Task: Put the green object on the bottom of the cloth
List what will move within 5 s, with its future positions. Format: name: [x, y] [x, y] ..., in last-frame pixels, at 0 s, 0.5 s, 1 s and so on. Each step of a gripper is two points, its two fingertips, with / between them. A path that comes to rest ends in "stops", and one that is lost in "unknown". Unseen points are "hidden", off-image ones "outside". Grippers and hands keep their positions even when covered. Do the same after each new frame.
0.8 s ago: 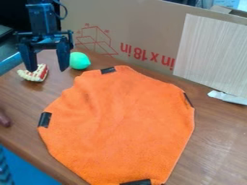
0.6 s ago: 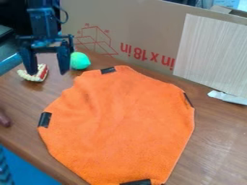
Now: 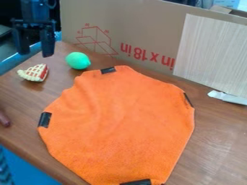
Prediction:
green toy lime: [78, 61] [78, 61] [78, 61] [78, 61] [78, 61] [78, 61] [78, 60] [79, 60] [78, 57] [72, 61] [66, 79]
black robot gripper: [47, 56]/[25, 54] [42, 57]/[29, 47] [49, 57]/[45, 45] [57, 57]/[61, 44] [66, 58]/[72, 44] [73, 59]/[78, 47] [78, 66]/[82, 54] [80, 69]/[83, 57] [80, 66]/[82, 54] [74, 73]/[78, 60] [68, 91]/[72, 77]

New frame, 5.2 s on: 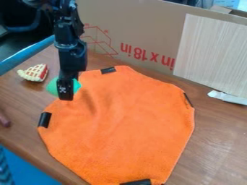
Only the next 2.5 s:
green toy lime: [63, 87] [75, 74] [87, 89] [102, 116] [110, 135] [115, 148]
black robot gripper: [66, 99]/[69, 84] [79, 85]/[81, 71] [93, 100]/[94, 85] [109, 128]/[107, 110] [118, 149]/[115, 128] [123, 163]/[120, 141]

